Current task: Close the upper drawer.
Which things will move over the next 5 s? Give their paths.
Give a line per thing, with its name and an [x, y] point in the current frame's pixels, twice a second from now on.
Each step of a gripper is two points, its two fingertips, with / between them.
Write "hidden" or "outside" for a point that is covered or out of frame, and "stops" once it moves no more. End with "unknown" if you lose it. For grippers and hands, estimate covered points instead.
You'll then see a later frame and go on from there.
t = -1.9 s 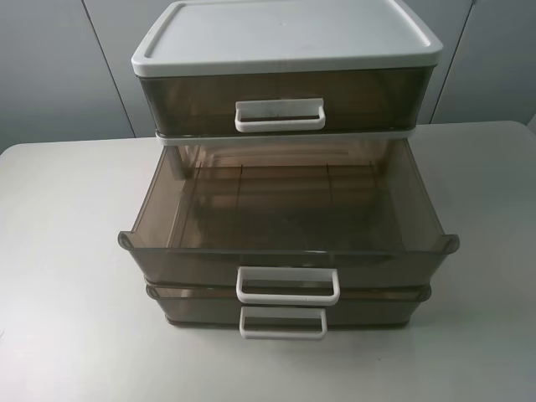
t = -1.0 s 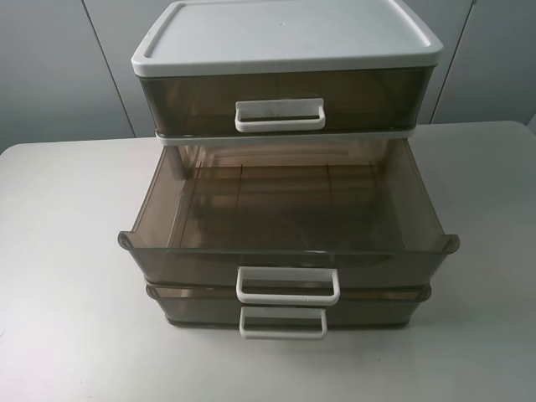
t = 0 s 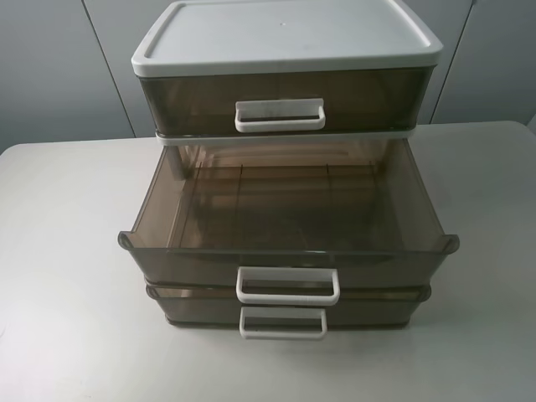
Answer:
translucent brown drawer with white handle: [287, 211] [287, 211] [287, 211] [287, 211] [287, 211] [288, 209] [292, 203] [291, 192] [288, 184] [288, 177] [286, 165]
black robot gripper: outside outside outside [303, 225]/[285, 345] [284, 266]/[279, 385] [282, 264]/[282, 384] [280, 244]/[283, 363] [275, 221]/[280, 340] [269, 201]/[273, 317] [270, 187]/[277, 300] [264, 174]/[273, 284]

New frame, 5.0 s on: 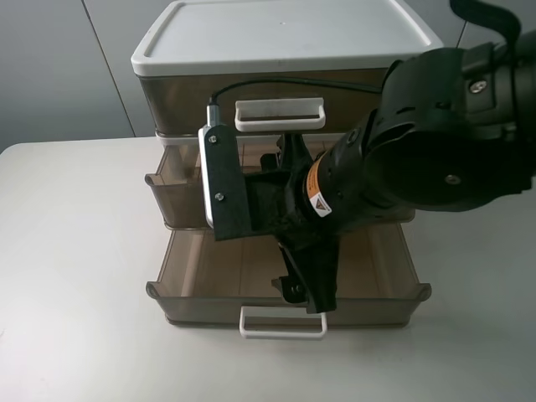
translucent brown drawer with white handle: [286, 164] [285, 152] [284, 146] [284, 145] [284, 145] [284, 145] [284, 144] [284, 142] [285, 137] stops
black robot gripper: [263, 173]/[272, 283] [267, 157]/[278, 262] [276, 138]/[282, 241] [281, 133]/[283, 239] [280, 151]/[279, 257] [280, 157]/[280, 261] [280, 154]/[281, 255] [280, 152]/[279, 250] [282, 145]/[275, 240] [282, 144]/[267, 237] [279, 141]/[243, 229]

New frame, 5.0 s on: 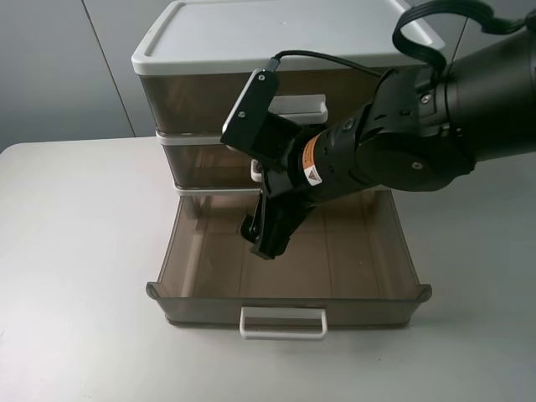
black robot gripper: [279, 141]/[241, 228] [267, 134]/[202, 201] [249, 132]/[176, 196] [231, 129]/[149, 191] [241, 108]/[149, 172] [393, 58]/[308, 130] outside outside outside outside outside

